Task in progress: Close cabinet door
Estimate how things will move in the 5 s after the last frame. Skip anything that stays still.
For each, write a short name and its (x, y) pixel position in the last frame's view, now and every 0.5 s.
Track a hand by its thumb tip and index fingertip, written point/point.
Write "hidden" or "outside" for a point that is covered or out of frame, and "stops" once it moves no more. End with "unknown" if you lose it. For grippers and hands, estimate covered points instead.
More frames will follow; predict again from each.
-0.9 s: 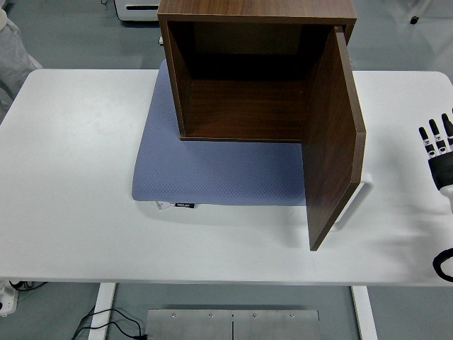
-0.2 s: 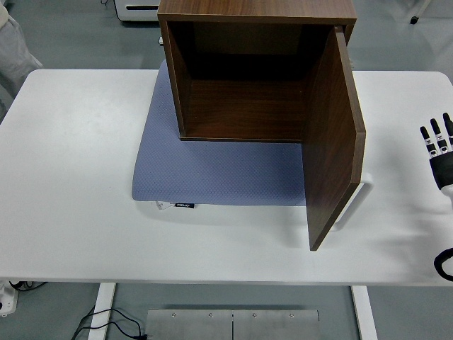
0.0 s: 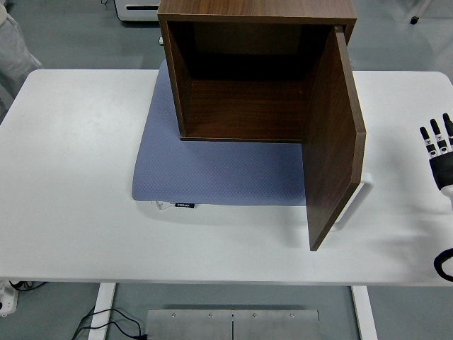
black and white five-fingered robot hand: (449, 123)/(452, 108) (449, 123)/(452, 108) (450, 123)/(452, 108) (452, 120)/(452, 106) (452, 118)/(452, 103) (452, 115)/(452, 101) outside outside (451, 189)/(451, 151) (421, 198)/(417, 157) (392, 198)/(383, 154)

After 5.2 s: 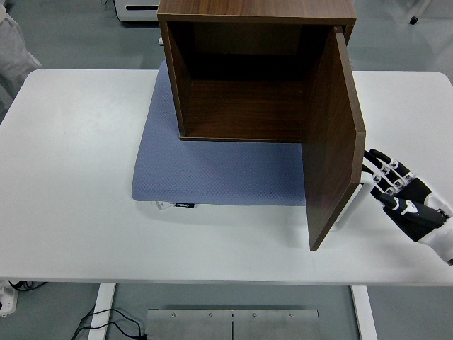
brown wooden cabinet door with white handle: (333, 137) (325, 137) (307, 132) (271, 112) (260, 98) (256, 88) (256, 83) (256, 80) stops
black and white five-fingered robot hand: (380, 196)/(371, 151) (355, 195)/(347, 148) (325, 190)/(309, 146) (292, 183)/(274, 142) (260, 176)/(242, 138) (236, 149)/(221, 113) (226, 131)/(214, 96) (236, 115)/(226, 81) (244, 113)/(234, 79) (294, 126)/(284, 89) (358, 133)/(352, 96)

